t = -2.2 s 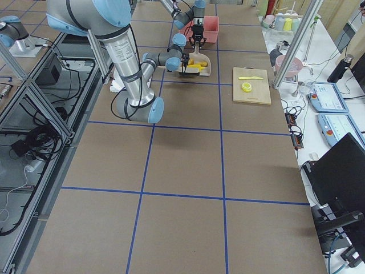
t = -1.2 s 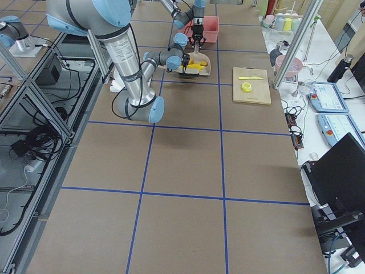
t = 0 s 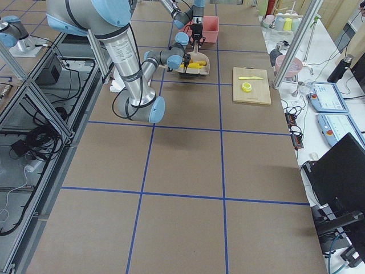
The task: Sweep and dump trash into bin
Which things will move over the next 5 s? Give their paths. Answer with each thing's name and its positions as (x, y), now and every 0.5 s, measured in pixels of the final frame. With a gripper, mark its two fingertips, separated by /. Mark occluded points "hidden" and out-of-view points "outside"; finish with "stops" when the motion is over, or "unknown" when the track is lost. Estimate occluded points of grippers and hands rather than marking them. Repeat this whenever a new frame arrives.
beige hand brush with black bristles: (179, 71) (179, 72) (178, 75) (181, 82) (188, 92) (190, 105) (190, 121) (191, 134) (193, 142) (194, 150) (188, 160)
beige dustpan: (194, 61) (193, 61) (192, 60) (191, 58) (189, 56) (188, 50) (189, 42) (191, 32) (195, 19) (199, 5) (198, 4)
yellow toy corn cob: (191, 66) (191, 66) (189, 66) (187, 64) (184, 61) (183, 54) (185, 46) (188, 35) (194, 20) (199, 6) (199, 5)
yellow-brown toy potato: (189, 61) (189, 61) (187, 59) (185, 57) (182, 55) (181, 49) (181, 40) (183, 30) (186, 17) (189, 5) (190, 3)
tan toy ginger root: (201, 63) (200, 63) (199, 62) (198, 61) (196, 58) (195, 53) (195, 44) (195, 33) (195, 18) (196, 2) (195, 2)
robot's left gripper: (198, 52)/(194, 52) (198, 52)/(194, 52) (198, 52)/(194, 52) (195, 51)/(191, 51) (193, 50)/(189, 50) (192, 48)/(188, 48) (193, 41)/(189, 41) (189, 27)/(185, 27) (189, 13)/(186, 13) (187, 2)/(184, 3) (183, 1)/(180, 2)
robot's right gripper: (169, 68)/(168, 71) (169, 69)/(168, 72) (166, 73)/(165, 76) (164, 79)/(163, 82) (171, 91)/(171, 95) (178, 107)/(179, 111) (175, 122)/(176, 126) (177, 135)/(177, 139) (180, 146)/(179, 150) (179, 148)/(179, 152) (177, 151)/(176, 155)

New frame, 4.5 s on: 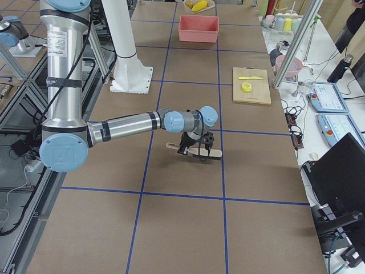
beige hand brush with black bristles: (194, 151) (188, 161) (181, 171) (177, 177) (176, 179) stops
beige dustpan: (199, 5) (198, 4) (197, 3) (195, 4) (192, 8) (190, 10) (188, 12) (186, 13) (186, 12) (187, 12) (194, 9)
yellow toy corn cob: (200, 6) (199, 5) (199, 4) (197, 7) (194, 12) (194, 18) (197, 25) (200, 30) hidden hidden hidden
yellow-brown toy potato: (189, 4) (190, 3) (190, 2) (188, 4) (184, 9) (184, 13) (185, 16) (186, 20) (190, 25) (193, 28) (193, 28)
tan toy ginger root: (196, 2) (195, 1) (194, 1) (193, 3) (191, 8) (191, 11) (192, 14) (194, 18) (200, 24) (205, 29) (205, 29)
robot's left gripper: (187, 2)/(184, 3) (183, 1)/(180, 2) outside/(180, 0) (181, 1)/(179, 2) (180, 3)/(178, 4) (179, 3)/(176, 4) (176, 3)/(174, 4) (177, 2)/(174, 3) (176, 2)/(174, 3) (177, 1)/(174, 2) outside
robot's right gripper: (179, 148)/(179, 152) (177, 151)/(176, 156) (166, 166)/(166, 170) (161, 178)/(161, 183) (160, 180)/(160, 184) (161, 177)/(161, 186) (162, 174)/(162, 188) (164, 171)/(164, 188) (172, 167)/(172, 184) (181, 164)/(182, 181) (200, 150)/(202, 167)

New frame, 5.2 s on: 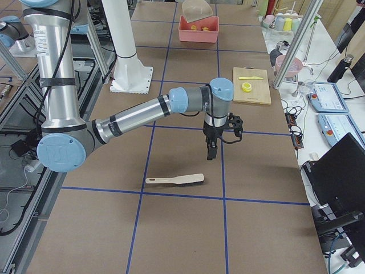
beige dustpan: (197, 9) (197, 23) (197, 38) (197, 50) (196, 56) (195, 61) stops
robot's left gripper: outside (193, 12)/(189, 12) (197, 29)/(193, 28) (202, 40)/(198, 40) (201, 47)/(197, 47) (201, 50)/(197, 49) (201, 50)/(197, 49) (203, 50)/(195, 49) (206, 47)/(194, 46) (205, 34)/(194, 34) (209, 16)/(201, 19)
robot's right gripper: (208, 143)/(209, 159) (214, 147)/(212, 165) (218, 165)/(214, 185) (221, 168)/(219, 187) (218, 168)/(216, 187) stops

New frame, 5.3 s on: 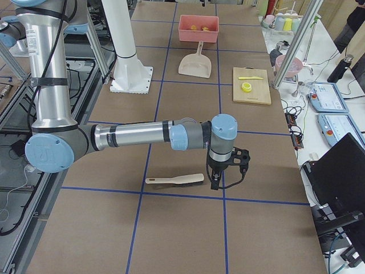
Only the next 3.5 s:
robot's left gripper: (209, 4)/(203, 8) outside/(202, 1) outside outside/(202, 0) outside/(201, 0) stops

